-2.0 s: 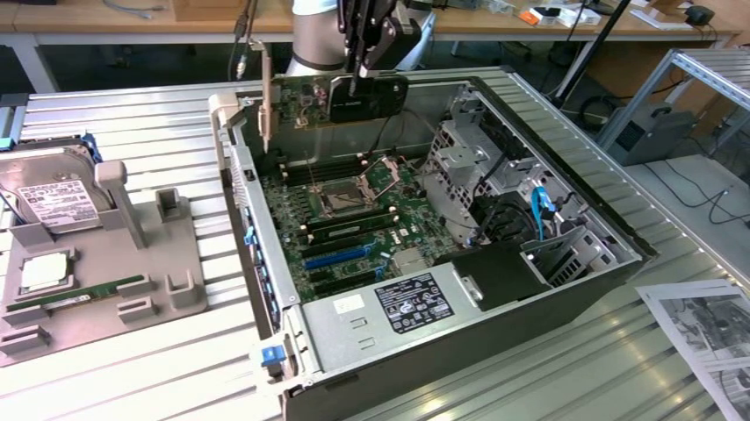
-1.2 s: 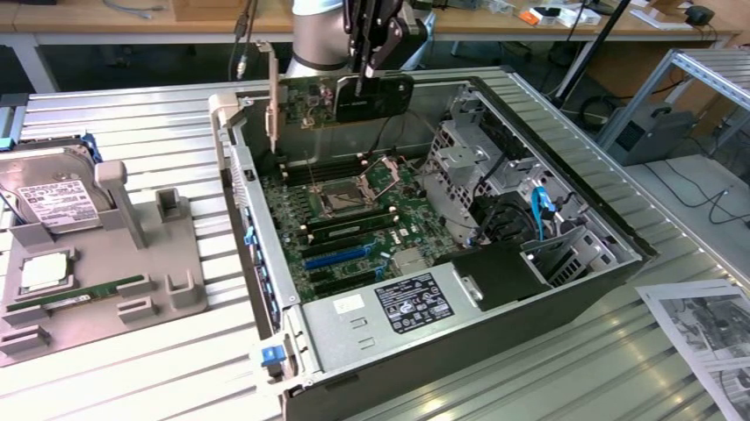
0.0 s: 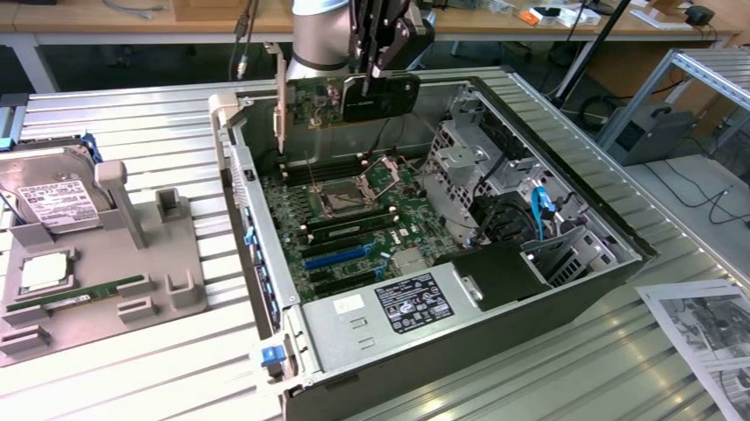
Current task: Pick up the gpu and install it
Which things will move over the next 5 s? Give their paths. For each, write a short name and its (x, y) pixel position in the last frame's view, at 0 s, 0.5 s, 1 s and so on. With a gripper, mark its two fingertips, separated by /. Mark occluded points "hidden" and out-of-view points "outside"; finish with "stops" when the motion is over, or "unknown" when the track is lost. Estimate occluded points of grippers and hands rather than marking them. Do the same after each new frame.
graphics card: (346, 101) (346, 101) (346, 102) (346, 104) (346, 106) (345, 109) (345, 111) (345, 114) (345, 117) (343, 122) (342, 125)
black robot gripper: (364, 96)/(363, 90) (364, 96)/(363, 90) (364, 97)/(363, 91) (364, 98)/(363, 93) (363, 100)/(362, 94) (363, 103)/(362, 97) (362, 106)/(361, 100) (362, 109)/(360, 103) (361, 112)/(360, 106) (361, 117)/(359, 111) (360, 120)/(359, 115)

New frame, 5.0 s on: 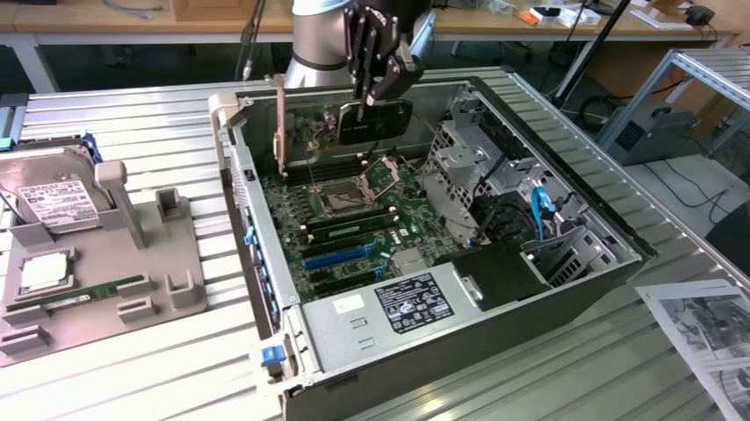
graphics card: (342, 125) (341, 129) (341, 132) (341, 135) (341, 137) (342, 138) (342, 140) (342, 141) stops
black robot gripper: (360, 120)/(359, 115) (359, 124)/(358, 118) (359, 127)/(357, 121) (359, 130)/(357, 124) (359, 132)/(358, 126) (360, 134)/(358, 128) (360, 136)/(359, 130) (361, 138)/(360, 132) stops

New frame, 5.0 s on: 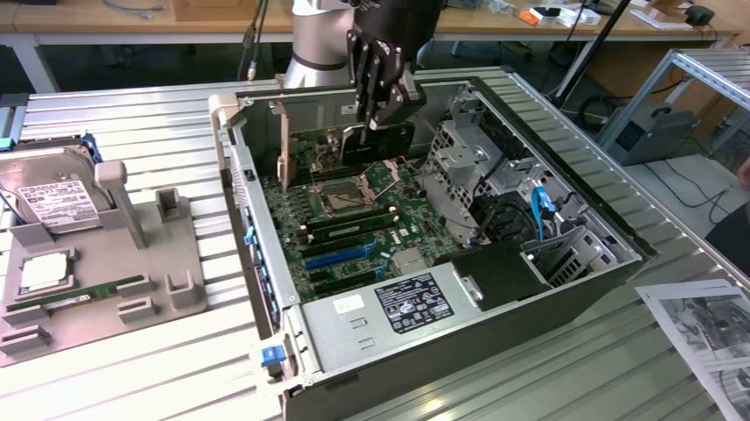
graphics card: (345, 146) (344, 148) (343, 152) (343, 156) (343, 158) (342, 163) (341, 167) stops
black robot gripper: (362, 144)/(361, 138) (362, 145)/(361, 139) (361, 149)/(360, 143) (361, 152)/(360, 146) (360, 155)/(359, 149) (360, 159)/(359, 153) (358, 163)/(357, 157) stops

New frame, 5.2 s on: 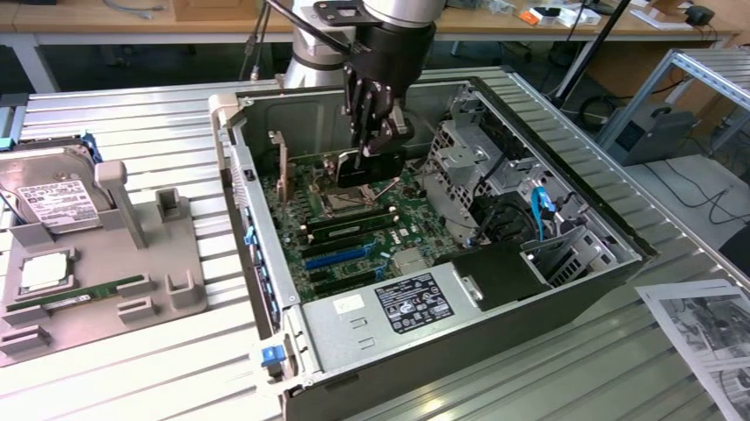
graphics card: (340, 172) (341, 174) (341, 176) (342, 178) (342, 180) (343, 182) (344, 184) (346, 187) (347, 190) stops
black robot gripper: (357, 168)/(356, 163) (358, 171)/(357, 165) (359, 173)/(358, 167) (359, 174)/(358, 169) (359, 176)/(358, 170) (360, 178)/(358, 172) (361, 181)/(360, 175) (363, 185)/(361, 179) (364, 188)/(363, 182) stops

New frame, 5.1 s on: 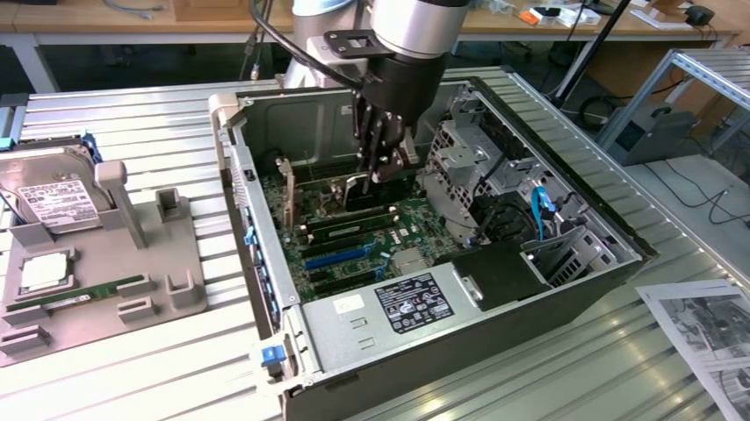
graphics card: (348, 196) (348, 201) (348, 205) (347, 208) (347, 209) (346, 210) (345, 210) (344, 212) stops
black robot gripper: (364, 194)/(363, 188) (364, 198)/(363, 192) (363, 201)/(362, 195) (363, 204)/(361, 198) (362, 206)/(361, 200) (362, 206)/(360, 200) (360, 207)/(359, 201) (359, 208)/(358, 203) stops

